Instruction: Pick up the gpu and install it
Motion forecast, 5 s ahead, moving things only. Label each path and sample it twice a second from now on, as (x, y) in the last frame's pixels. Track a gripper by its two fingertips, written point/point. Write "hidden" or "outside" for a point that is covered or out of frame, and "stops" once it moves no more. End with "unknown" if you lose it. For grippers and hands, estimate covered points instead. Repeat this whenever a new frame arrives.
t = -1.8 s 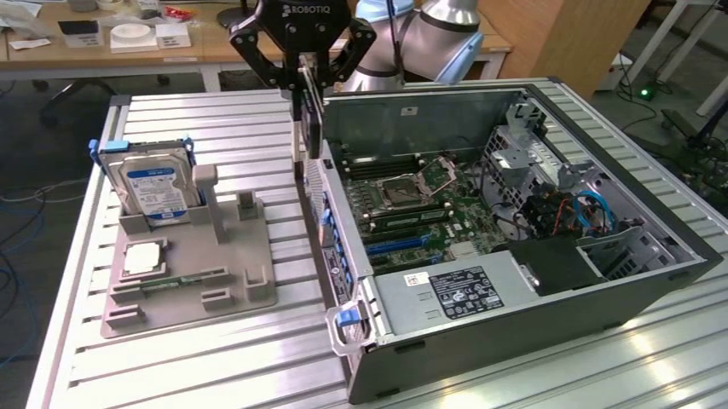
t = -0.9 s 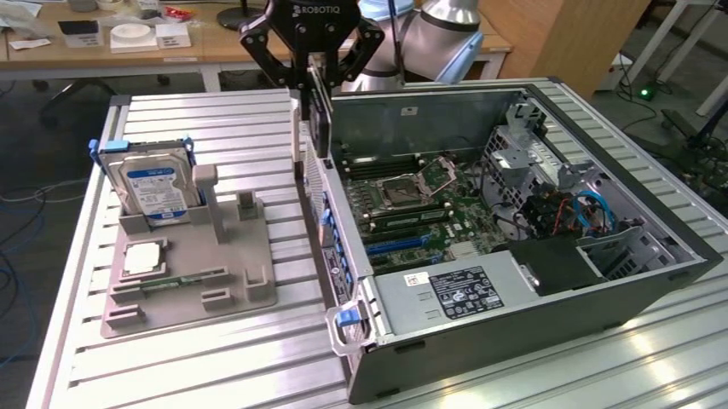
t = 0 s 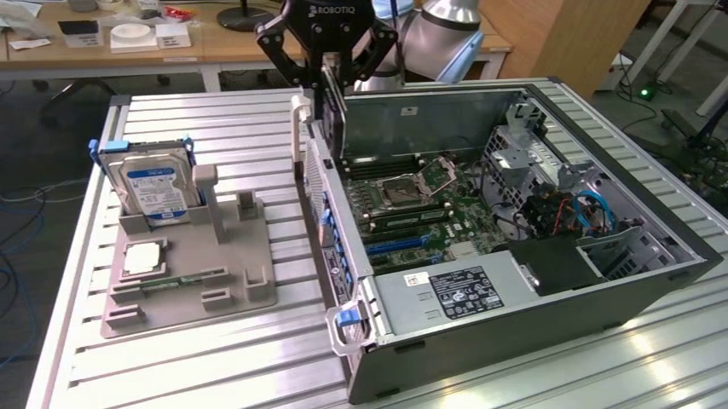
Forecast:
graphics card: (334, 110) (341, 109) (347, 109) (353, 108) (359, 107) (366, 106) (373, 106) (391, 104) (406, 103) (413, 102) (419, 102)
gripper: (333, 114)/(317, 115) (340, 114)/(324, 115) (346, 113)/(330, 114) (352, 113)/(336, 114) (357, 112)/(341, 114) (363, 112)/(347, 113) (370, 111)/(354, 113) (392, 110)/(377, 111) (400, 109)/(385, 110) (406, 109)/(391, 110) (412, 108)/(398, 110)

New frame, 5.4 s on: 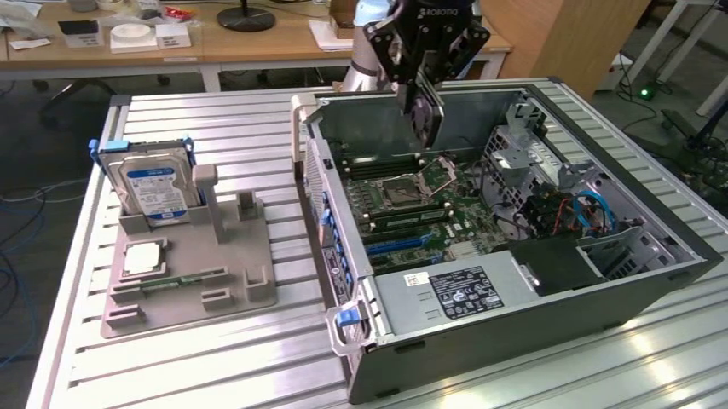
graphics card: (424, 101) (432, 100) (440, 100) (448, 99) (453, 98) (458, 98) (463, 98) (466, 98) stops
gripper: (418, 108)/(404, 109) (426, 107)/(411, 109) (436, 107)/(422, 108) (442, 106)/(428, 107) (447, 106)/(433, 107) (453, 106)/(439, 107) (457, 106)/(443, 107) (460, 106)/(447, 107) stops

